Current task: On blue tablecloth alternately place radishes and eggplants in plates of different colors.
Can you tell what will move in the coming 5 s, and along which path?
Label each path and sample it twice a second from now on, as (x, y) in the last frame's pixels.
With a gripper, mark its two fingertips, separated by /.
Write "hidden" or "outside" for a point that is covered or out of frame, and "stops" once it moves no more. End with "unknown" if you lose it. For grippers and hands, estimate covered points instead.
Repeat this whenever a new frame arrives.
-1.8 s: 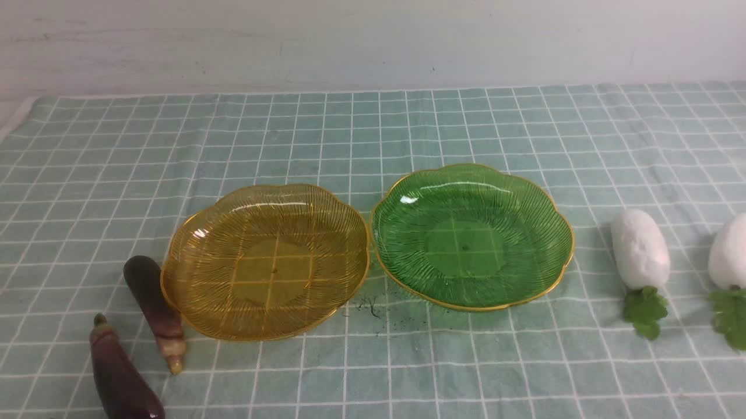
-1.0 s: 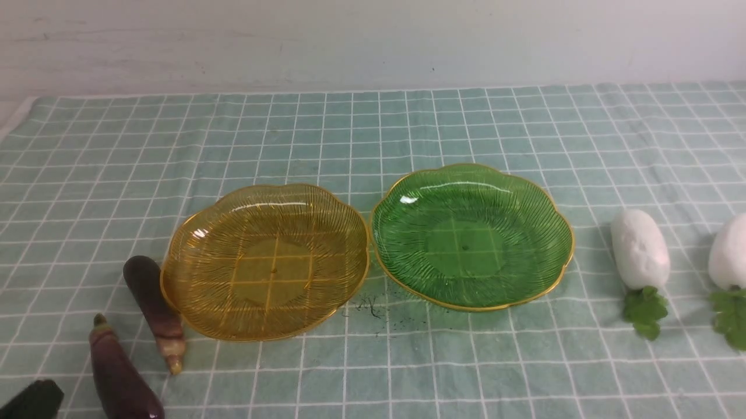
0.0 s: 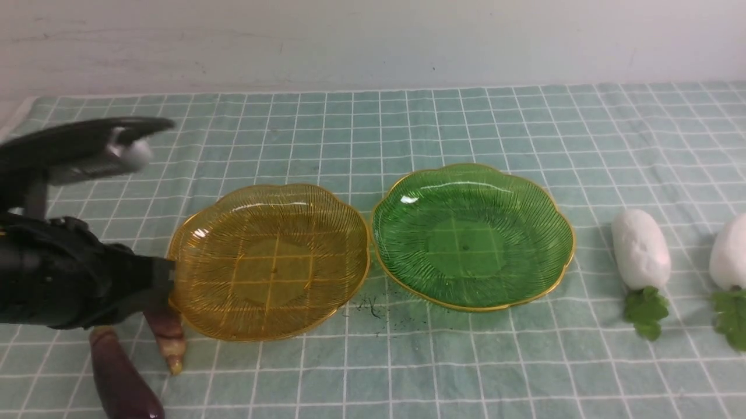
purple eggplant with green stem: (124, 378) (124, 378) (124, 378) (114, 323) (194, 272) (260, 260) (267, 264) (267, 264) (267, 264) (267, 264) (285, 263)
purple eggplant with pale stem: (155, 310) (155, 310) (155, 310) (155, 310) (155, 310) (155, 310) (155, 310) (155, 310) (131, 311) (183, 243) (228, 259)
left gripper: (167, 301)/(174, 267) (83, 310)/(103, 257) (79, 369)/(118, 347) (86, 302)/(125, 285) (173, 245)/(213, 235) (175, 224)/(206, 216) (108, 226)/(123, 217) (111, 270)/(151, 247) (103, 282)/(146, 266) (164, 201)/(205, 193) (198, 210)/(248, 206)
right gripper: outside outside (734, 284)/(735, 307) (733, 286)/(734, 311) (731, 289)/(733, 315) (731, 290)/(733, 317) (731, 290)/(733, 317) (731, 290)/(733, 317) (731, 289)/(733, 316) (711, 267)/(714, 290) (733, 241)/(734, 262)

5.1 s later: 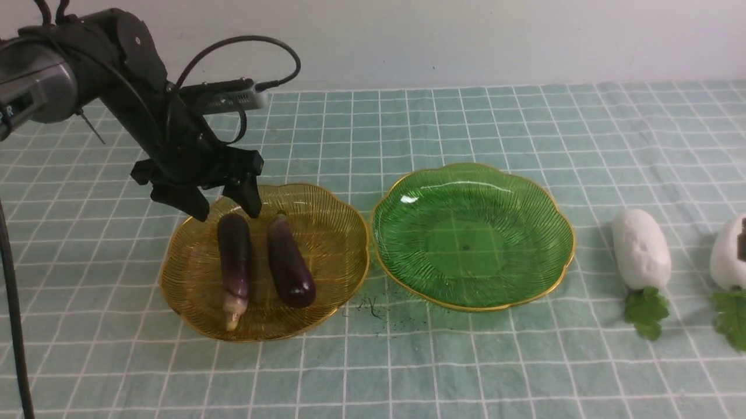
white radish with green leaves: (642, 268) (642, 268) (642, 268) (555, 261) (468, 254) (440, 246) (450, 237) (461, 229) (456, 233) (459, 232) (450, 240)
white radish with green leaves: (733, 272) (733, 272) (733, 272) (733, 272) (733, 272) (733, 272) (733, 272) (733, 272) (661, 212) (527, 194) (507, 233)
left gripper: (203, 218)/(255, 214) (190, 179)/(202, 168) (138, 334)/(147, 305) (132, 351)/(144, 323) (126, 369)/(141, 341) (123, 378)/(140, 351) (123, 383)/(139, 355) (123, 387)/(139, 359) (122, 388)/(139, 360) stops
right gripper: (740, 236)/(740, 256) (659, 220)/(703, 227) (611, 249)/(673, 255) (552, 225)/(611, 234) (492, 201)/(549, 212) (520, 204)/(572, 215) (605, 227)/(651, 235) (690, 249)/(730, 254) (640, 184)/(689, 205) (502, 190)/(551, 193) (526, 125)/(563, 128)

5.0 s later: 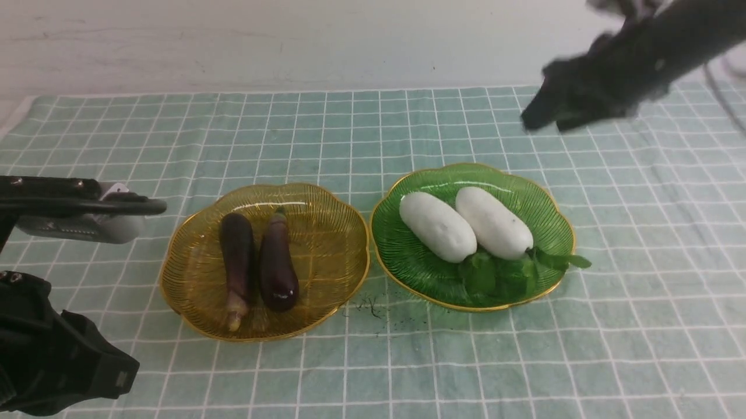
left gripper: (121, 393)/(139, 365) (126, 372)/(142, 343) outside outside outside outside outside outside outside outside outside

